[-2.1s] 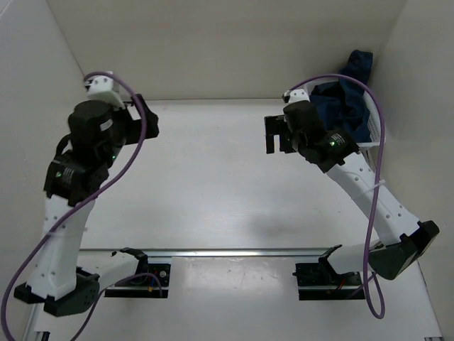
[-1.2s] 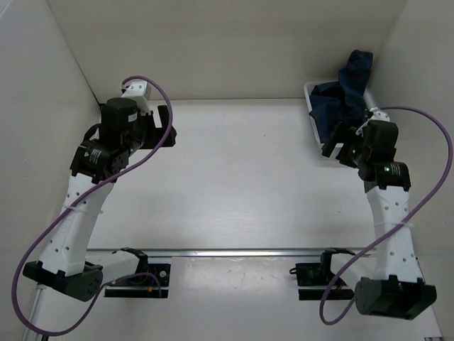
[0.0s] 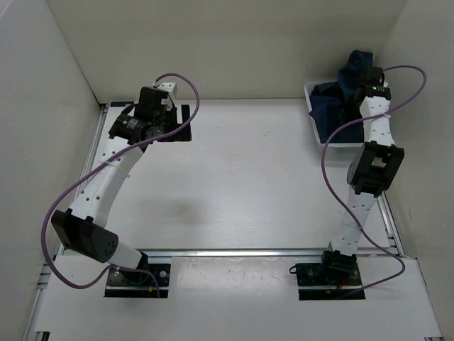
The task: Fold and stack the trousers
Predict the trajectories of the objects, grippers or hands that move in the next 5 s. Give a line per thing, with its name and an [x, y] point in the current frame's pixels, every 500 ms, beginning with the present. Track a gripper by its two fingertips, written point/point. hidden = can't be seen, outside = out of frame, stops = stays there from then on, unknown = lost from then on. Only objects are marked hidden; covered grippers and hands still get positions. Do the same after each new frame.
dark blue jeans: [343, 105] [329, 97] [261, 187] [254, 198] [254, 198] [253, 197] [251, 195] [234, 142] [237, 141] [253, 164] [253, 164]
robot's left gripper: [166, 135]/[190, 134] [155, 128]/[181, 124] [112, 145]/[137, 132] [156, 213]/[177, 201] [166, 217]/[184, 203] [171, 221]/[178, 215] [172, 189]/[173, 189] [119, 112]/[119, 112] [131, 195]/[146, 178] [136, 193]/[151, 176] [129, 200]/[142, 183]
robot's right gripper: [347, 116]/[347, 116] [318, 31]/[318, 31] [246, 156]/[268, 152] [285, 168]/[305, 174] [252, 138]/[270, 140] [248, 143]/[261, 144] [250, 145]/[250, 145] [299, 65]/[299, 65] [327, 180]/[351, 193] [316, 189]/[319, 191] [295, 206]/[308, 222]

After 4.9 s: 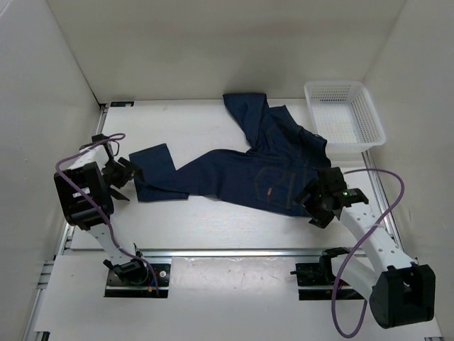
dark blue jeans: [253, 164] [253, 164] [249, 160] [228, 142] [250, 185] stops
robot's left gripper: [129, 199]/[142, 182] [134, 193]/[145, 181] [133, 183]/[133, 183] [93, 134]/[93, 134] [100, 188]/[112, 167] [113, 152]/[131, 138] [133, 157]/[154, 147] [133, 159]/[153, 148] stops
robot's right gripper: [294, 204]/[309, 220] [299, 206]/[307, 221] [309, 194]/[309, 194] [343, 140]/[343, 140] [337, 192]/[352, 215] [298, 141]/[303, 144] [247, 156]/[258, 158] [247, 163]/[247, 163] [249, 168]/[259, 169] [251, 157]/[258, 159] [247, 161]/[247, 161]

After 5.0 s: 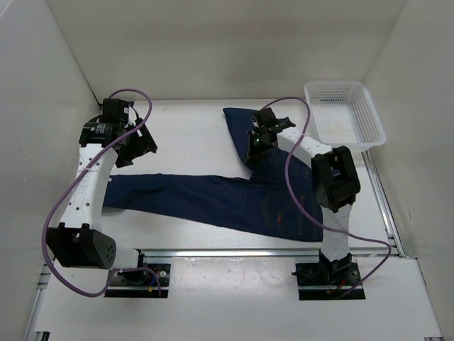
dark blue jeans: [249, 187] [222, 199] [221, 198] [221, 198] [221, 198] [221, 198] [219, 197] [219, 196] [221, 201] [221, 206] [221, 208]
robot's left gripper: [133, 162]/[154, 151] [149, 151]/[171, 142] [203, 152]/[223, 151] [202, 148]/[219, 147] [206, 151]/[224, 151] [208, 150]/[208, 150] [201, 121]/[201, 121] [199, 131]/[199, 131] [178, 119]/[178, 119] [156, 162]/[165, 158] [194, 155]/[216, 153]
robot's right gripper: [244, 162]/[244, 162] [231, 188]/[251, 184] [284, 175]/[305, 182] [294, 183]/[314, 193] [295, 184]/[315, 194] [296, 182]/[315, 192] [284, 149]/[298, 162] [283, 156]/[288, 163] [299, 167]/[299, 167] [323, 188]/[323, 188] [322, 185]/[322, 185]

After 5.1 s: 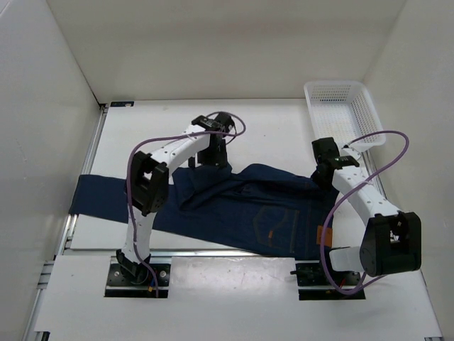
robot's left gripper: [195, 170]/[216, 169] [185, 180]/[202, 176] [195, 171]/[195, 171] [112, 117]/[115, 114] [128, 141]/[128, 141] [119, 178]/[128, 170] [116, 180]/[122, 173] [107, 172]/[109, 171] [106, 185]/[115, 177] [113, 185]/[119, 179] [111, 179]/[111, 178]
robot's right gripper: [323, 184]/[323, 184] [322, 184]/[322, 184] [322, 183]/[322, 183] [329, 181]/[329, 181] [332, 176]/[332, 176] [329, 176]/[329, 176] [327, 175]/[327, 175] stops

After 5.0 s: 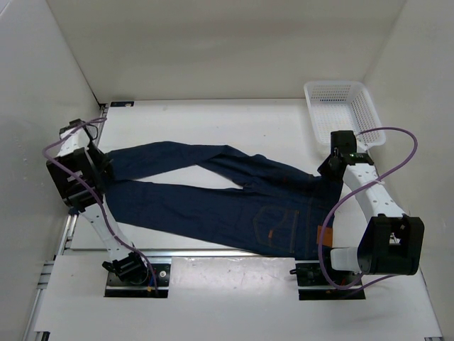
dark blue jeans: [219, 200] [220, 201] [220, 192] [221, 194] [221, 194] [221, 191] [221, 190] stops
robot's left gripper: [111, 179]/[111, 178] [83, 140]/[84, 139] [92, 135]/[106, 121] [118, 139]/[118, 139] [152, 153]/[153, 153] [148, 145]/[150, 144] [118, 137]/[127, 131] [131, 161]/[131, 161] [122, 207]/[138, 191] [124, 198]/[136, 184] [127, 195]/[142, 181]
robot's right gripper: [325, 175]/[325, 175] [336, 174]/[336, 174] [341, 153]/[351, 162] [343, 160]/[343, 160] [299, 187]/[300, 187] [294, 179]/[303, 184] [304, 156]/[317, 162] [317, 193]/[317, 193] [299, 229]/[308, 238] [299, 229]/[306, 236] [303, 227]/[306, 230]

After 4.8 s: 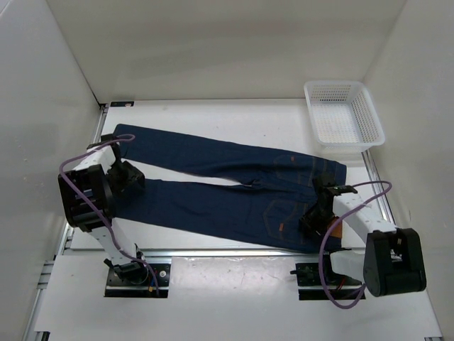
dark blue jeans: [221, 190] [223, 183] [226, 183] [230, 179] [231, 179] [231, 179] [231, 180] [232, 180] [233, 179] [235, 172] [234, 168]
robot's left gripper: [129, 200]/[142, 188] [125, 192]/[139, 180] [127, 201]/[140, 191] [136, 180]/[148, 171] [95, 184]/[106, 170] [102, 203]/[113, 188] [107, 195]/[107, 195] [105, 183]/[105, 183] [106, 175]/[106, 175] [104, 172]/[104, 172] [94, 164]/[94, 164]
robot's right gripper: [301, 229]/[305, 234] [309, 216]/[312, 219] [323, 197]/[330, 206] [337, 184]/[346, 195] [335, 190]/[345, 201] [330, 190]/[341, 201] [326, 192]/[336, 202] [306, 227]/[316, 239] [305, 229]/[313, 241] [313, 230]/[313, 230] [332, 212]/[332, 212]

